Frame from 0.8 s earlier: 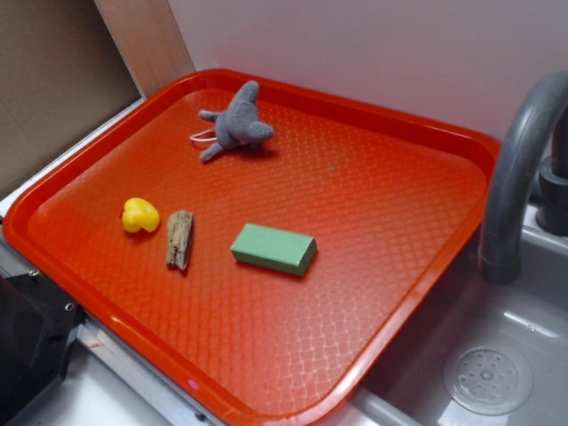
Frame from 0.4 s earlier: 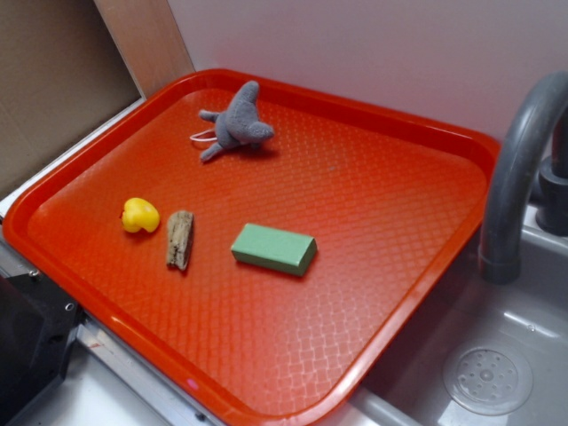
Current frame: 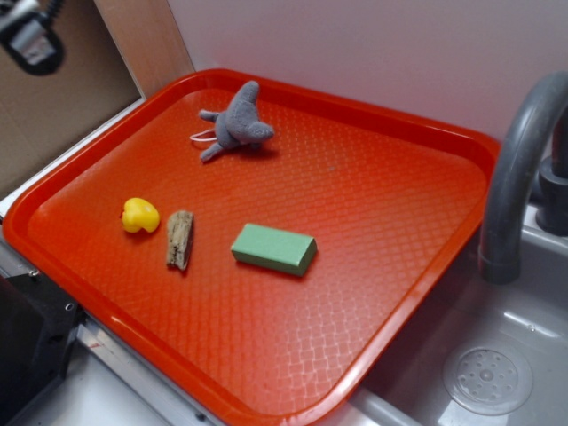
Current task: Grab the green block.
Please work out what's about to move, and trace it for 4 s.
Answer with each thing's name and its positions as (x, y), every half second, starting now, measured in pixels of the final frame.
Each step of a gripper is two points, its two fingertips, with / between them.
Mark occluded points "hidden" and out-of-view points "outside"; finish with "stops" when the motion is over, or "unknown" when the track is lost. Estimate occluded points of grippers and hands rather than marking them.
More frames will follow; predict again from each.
green block: (273, 249) (273, 249) (273, 249) (273, 249) (273, 249) (273, 249) (243, 197) (199, 124) (162, 62)
robot's right gripper: (25, 10)/(53, 47) (212, 25)/(202, 81) (280, 105)/(237, 168) (313, 187)/(269, 245) (320, 232)/(278, 287) (320, 244)/(289, 288) (301, 227)/(277, 270) (234, 92)/(234, 131) outside/(175, 12)

